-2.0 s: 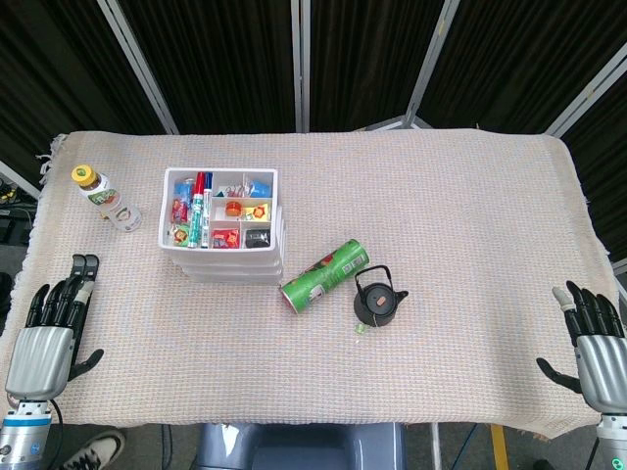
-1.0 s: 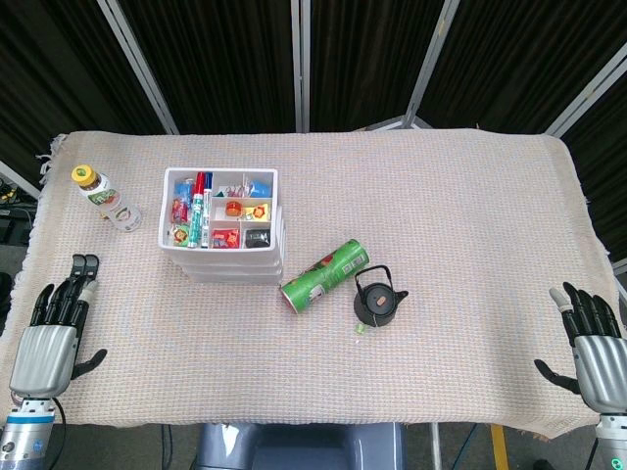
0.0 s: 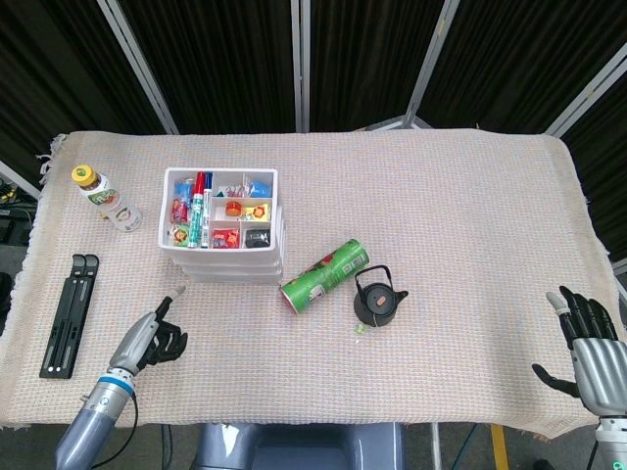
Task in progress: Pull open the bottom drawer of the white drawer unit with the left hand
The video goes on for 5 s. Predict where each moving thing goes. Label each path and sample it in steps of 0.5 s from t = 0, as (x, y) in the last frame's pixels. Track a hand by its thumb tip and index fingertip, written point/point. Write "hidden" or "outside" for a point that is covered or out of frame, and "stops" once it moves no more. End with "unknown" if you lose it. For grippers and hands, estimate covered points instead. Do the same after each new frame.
left robot hand: (185, 335)/(183, 288) (210, 327)/(208, 286) (228, 321)/(226, 284) (242, 317)/(238, 283) (249, 314)/(245, 282) (254, 313)/(249, 282) (253, 312)/(249, 281) (251, 310)/(248, 281) (251, 314)/(249, 287) (245, 321)/(247, 294) (229, 329)/(237, 302)

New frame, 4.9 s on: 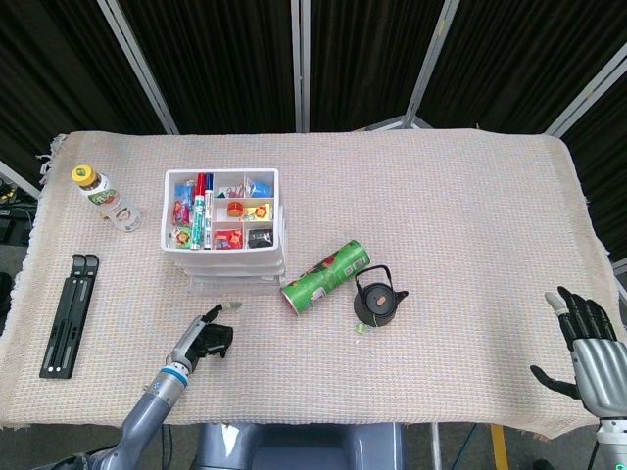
clear bottom drawer: (236, 266) (236, 266) (236, 266) (236, 270) (235, 290) (233, 307) stops
small green block: hidden hidden hidden (241, 280) (241, 302) (240, 322) (239, 322) (239, 322) (239, 322) hidden hidden
left robot hand: (231, 329)/(240, 305) (218, 328)/(223, 293) (207, 322)/(211, 286) (203, 322)/(208, 292) (201, 331)/(210, 311) (198, 340)/(206, 330) (199, 347)/(198, 322) (201, 333)/(206, 309) (214, 329)/(229, 304) (232, 323)/(245, 309) (243, 320)/(256, 311)

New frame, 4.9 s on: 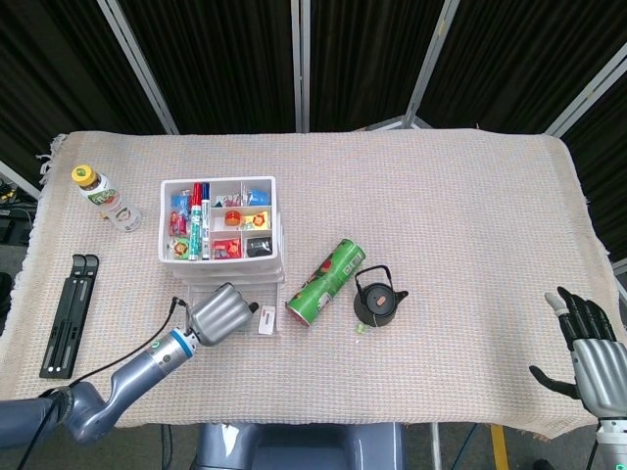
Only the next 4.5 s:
left robot hand: (243, 319)/(256, 310) (244, 322)/(257, 315) (245, 325)/(258, 318) (247, 325)/(261, 317) (245, 327)/(258, 319) (243, 322)/(255, 315) (235, 321)/(248, 313) (196, 321)/(208, 312) (162, 321)/(174, 311) (151, 320)/(163, 310)

